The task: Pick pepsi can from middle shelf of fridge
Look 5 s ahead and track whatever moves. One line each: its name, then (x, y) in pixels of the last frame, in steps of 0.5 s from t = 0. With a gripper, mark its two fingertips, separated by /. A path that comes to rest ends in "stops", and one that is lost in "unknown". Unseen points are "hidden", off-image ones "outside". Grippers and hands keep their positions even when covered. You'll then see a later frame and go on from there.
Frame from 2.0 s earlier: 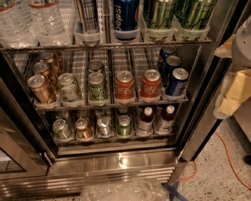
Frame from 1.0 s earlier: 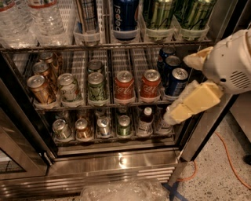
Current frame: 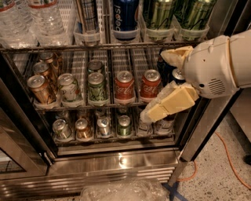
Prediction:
robot gripper: (144, 119)/(162, 54) (133, 134)/(159, 78) (123, 149)/(157, 101) (130, 149)/(168, 114) (138, 143)/(181, 118) (138, 142)/(180, 117) (138, 136)/(183, 113) (135, 132)/(183, 107) (137, 130)/(187, 104) (142, 128)/(192, 103) (143, 127)/(193, 103)

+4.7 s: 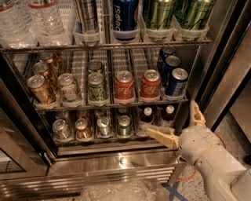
robot gripper: (143, 128)/(193, 102) (143, 127)/(193, 103) (147, 123)/(197, 101) (152, 118)/(204, 98) (153, 116)/(206, 97) (153, 115)/(207, 100) (155, 113)/(206, 100) (160, 108)/(198, 100) (159, 107)/(197, 99) (159, 105)/(197, 98) (158, 100)/(196, 93)

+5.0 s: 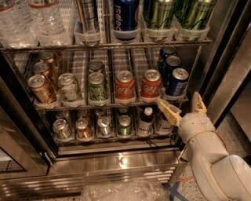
blue Pepsi can: (177, 83) (177, 83) (177, 83) (177, 83) (177, 83) (176, 83) (176, 83) (179, 78) (181, 74) (182, 71) (180, 74)
blue Pepsi can: (171, 71) (171, 71) (171, 71) (171, 71) (171, 71) (171, 71) (171, 71) (171, 72) (171, 73) (172, 75) (174, 79)
blue Pepsi can: (166, 61) (166, 61) (166, 61) (166, 61) (166, 61) (166, 61) (166, 61) (166, 61) (167, 62) (167, 64) (169, 67)
red Coca-Cola can: (150, 85) (150, 85) (149, 84) (148, 81) (149, 79) (149, 84) stops
robot gripper: (158, 100)/(196, 93) (158, 95)/(195, 88) (156, 91)/(193, 85) (156, 85)/(190, 81) (158, 82)/(188, 79) (162, 80)/(186, 79) (164, 80)/(187, 79) (166, 76)/(190, 75) (168, 72)/(193, 70) (169, 71)/(194, 68) (167, 75)/(192, 69)

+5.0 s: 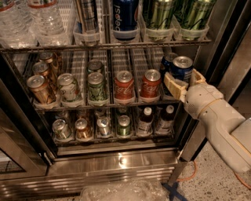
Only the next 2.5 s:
blue Pepsi can: (180, 74) (168, 86) (167, 93) (170, 96) (174, 100) (156, 107)
blue Pepsi can: (174, 79) (176, 82) stops
robot gripper: (167, 75)/(192, 69) (156, 88)/(180, 81) (155, 96)/(179, 87) (158, 101)/(182, 90) (161, 106)/(186, 93) (144, 117)/(167, 98)

